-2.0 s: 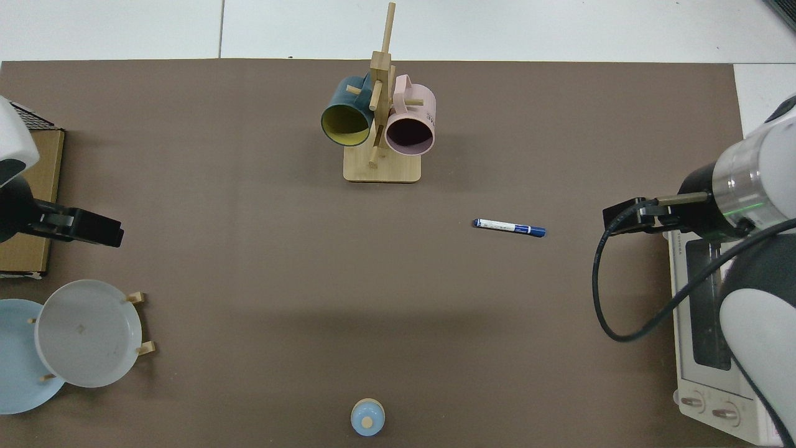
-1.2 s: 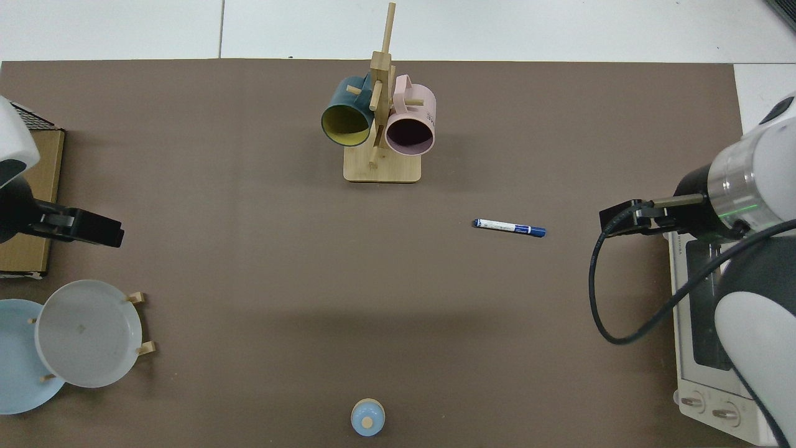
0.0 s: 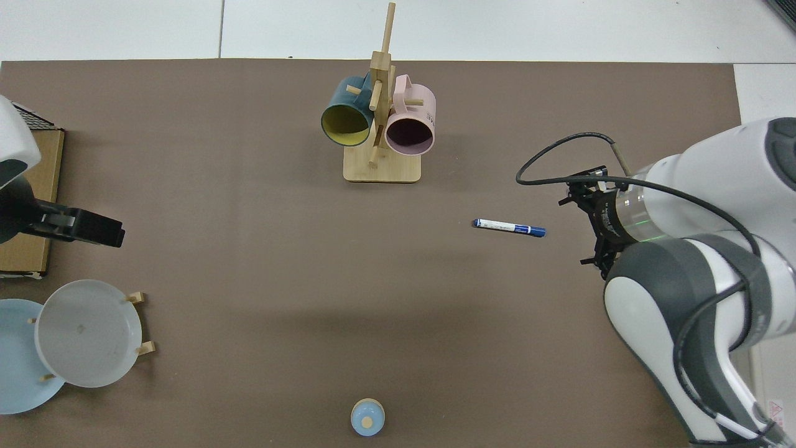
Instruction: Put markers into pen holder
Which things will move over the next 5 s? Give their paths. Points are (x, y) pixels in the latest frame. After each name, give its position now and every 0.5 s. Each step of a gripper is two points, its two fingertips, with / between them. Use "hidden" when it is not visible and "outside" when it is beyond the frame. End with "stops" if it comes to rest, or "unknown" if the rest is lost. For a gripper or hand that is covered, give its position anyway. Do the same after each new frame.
blue and white marker: (509, 228) (509, 228) (509, 228) (509, 227) (509, 228) (513, 230) (530, 240) (523, 258) (462, 287) (368, 309) (334, 297)
robot's left gripper: (116, 239)/(45, 227) (117, 239)/(46, 227) (117, 239)/(46, 227) (118, 239)/(47, 227) (118, 239)/(47, 227) (119, 239)/(48, 227) (116, 240)/(45, 228) (116, 241)/(44, 229) (116, 242)/(46, 230) (130, 261)/(75, 220) (203, 283)/(174, 224)
robot's right gripper: (585, 258)/(564, 204) (548, 257)/(541, 211) (528, 250)/(526, 208) (519, 245)/(517, 213) (517, 232)/(517, 225) (518, 233)/(518, 225) (545, 243)/(544, 235) (557, 260)/(555, 250) (474, 294)/(473, 283) (386, 317)/(387, 306) (353, 300)/(353, 289)

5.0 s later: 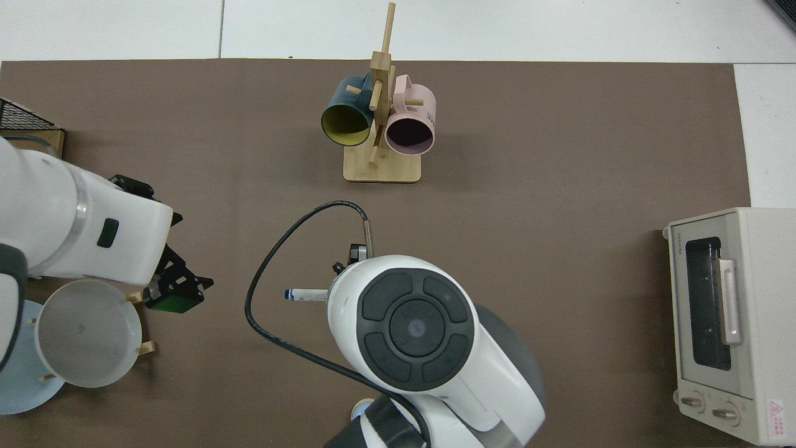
blue and white marker: (333, 296) (322, 296) hidden hidden (312, 281) (311, 280) (309, 278) (308, 274) (260, 263) (149, 244) hidden
robot's left gripper: (205, 283)/(176, 224) (277, 299)/(262, 242) (314, 292)/(307, 263) (315, 290)/(312, 273) (313, 288)/(311, 275) (313, 287)/(311, 274) (307, 284)/(305, 272) (304, 283)/(302, 271) (251, 277)/(249, 265) (126, 254)/(123, 242) outside
robot's right gripper: (352, 300)/(353, 289) (343, 301)/(343, 289) (340, 290)/(341, 280) (339, 289)/(340, 278) (338, 288)/(339, 277) (338, 287)/(338, 276) (334, 310)/(338, 255) (377, 307)/(365, 246) (532, 243)/(488, 202) (607, 222)/(545, 207) (629, 220)/(563, 215)

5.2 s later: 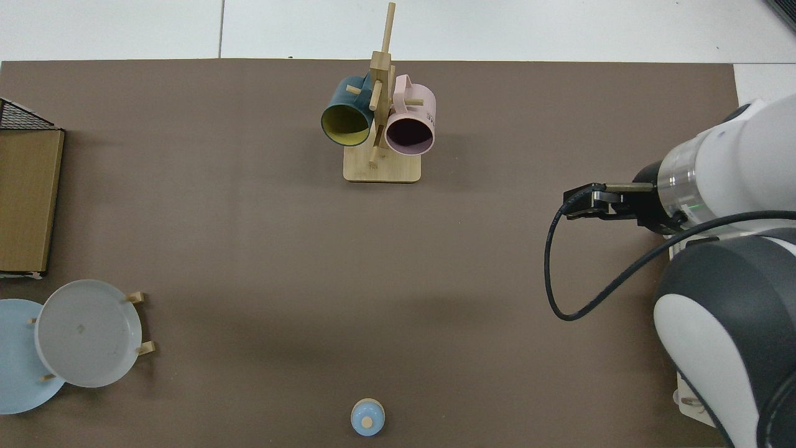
robot's right gripper: (638, 218)/(573, 212) (662, 211)/(595, 214) (682, 215)/(614, 222) stops

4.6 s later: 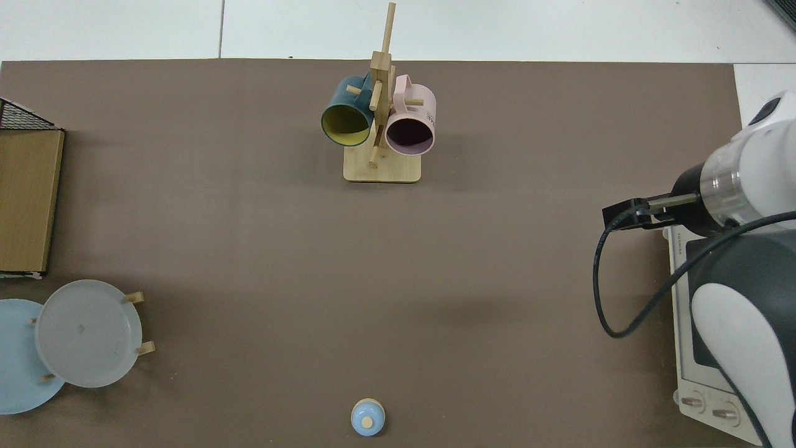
robot's left gripper: outside outside outside outside outside outside outside (18, 266)/outside (95, 265)/(33, 235) (98, 251)/(34, 226) (88, 246)/(23, 225)

